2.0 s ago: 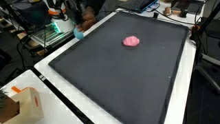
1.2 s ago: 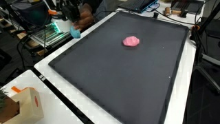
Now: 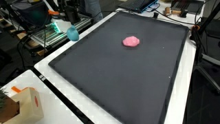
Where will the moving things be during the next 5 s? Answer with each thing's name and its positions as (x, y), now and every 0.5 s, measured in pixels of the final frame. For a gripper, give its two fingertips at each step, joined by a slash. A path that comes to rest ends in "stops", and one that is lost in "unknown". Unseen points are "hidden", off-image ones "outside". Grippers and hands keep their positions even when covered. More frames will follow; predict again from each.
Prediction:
teal scoop: (73, 33) (73, 33) (73, 33) (79, 31) (98, 27) (114, 23) (124, 25) (129, 30) (132, 33) (133, 34) (134, 33)
gripper: (68, 21)/(77, 18) (68, 21)/(77, 18) (68, 21)/(77, 18) (74, 20)/(81, 17) (93, 18)/(97, 12) (110, 16)/(112, 7) (119, 24)/(120, 15) (126, 30)/(127, 22) (128, 34)/(129, 26) (129, 35)/(130, 27) (130, 34)/(131, 25)

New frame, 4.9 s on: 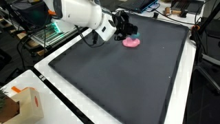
teal scoop: (134, 33) (136, 29) (137, 28) (136, 31) (135, 31) (135, 30) (134, 28) (134, 26) (134, 32) (132, 37) (130, 41)
gripper: (129, 34)/(131, 26) (132, 28)/(134, 19) (135, 24)/(136, 16) (137, 23)/(138, 17) (135, 23)/(135, 18) (135, 24)/(135, 19) (133, 27)/(133, 24) (140, 12)/(140, 12) (142, 18)/(142, 20) (139, 24)/(140, 27) (137, 28)/(138, 31)

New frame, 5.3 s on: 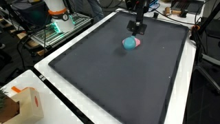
teal scoop: (130, 42) (131, 45) (130, 45) (133, 44) (138, 37) (141, 30) (138, 21) (135, 15) (133, 13) stops
gripper: (138, 30)/(138, 33) (138, 32)/(138, 35) (138, 33)/(138, 36) (141, 32)/(142, 35) (148, 26)/(148, 27) (148, 16)/(148, 16) (144, 9)/(145, 6) (140, 2)/outside outside stops

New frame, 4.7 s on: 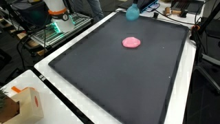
gripper: outside (140, 1)/outside (140, 4)/outside (135, 12)/(135, 2) (133, 23)/(133, 13) (132, 31)/(132, 22) (132, 37)/(133, 29) (133, 41)/(133, 33) (133, 43)/(134, 35) stops

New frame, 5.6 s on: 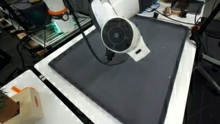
teal scoop: hidden hidden hidden hidden hidden (135, 28) (137, 22) (138, 17) (141, 17) (140, 19) (137, 22)
gripper: (133, 45)/(134, 37) (133, 45)/(134, 37) (133, 45)/(134, 37) (133, 44)/(135, 36) (134, 42)/(135, 34) (139, 31)/(140, 22) (142, 18)/(143, 9) (144, 9)/(144, 2) (149, 5)/outside (147, 7)/(146, 3) (144, 10)/(143, 6)

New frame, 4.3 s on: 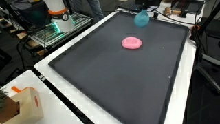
teal scoop: (142, 18) (138, 21) (137, 22) (136, 24) (133, 26) (127, 31) (123, 35) (121, 40) (120, 43) (120, 45) (120, 45)
gripper: (149, 6)/(148, 1) (145, 9)/(144, 5) (143, 10)/(143, 6) (143, 11)/(143, 8) (142, 12)/(145, 12) (134, 16)/(138, 19) (131, 23)/(135, 27) (130, 28)/(134, 32) (130, 32)/(134, 36) (129, 34)/(133, 38) (130, 34)/(134, 38)

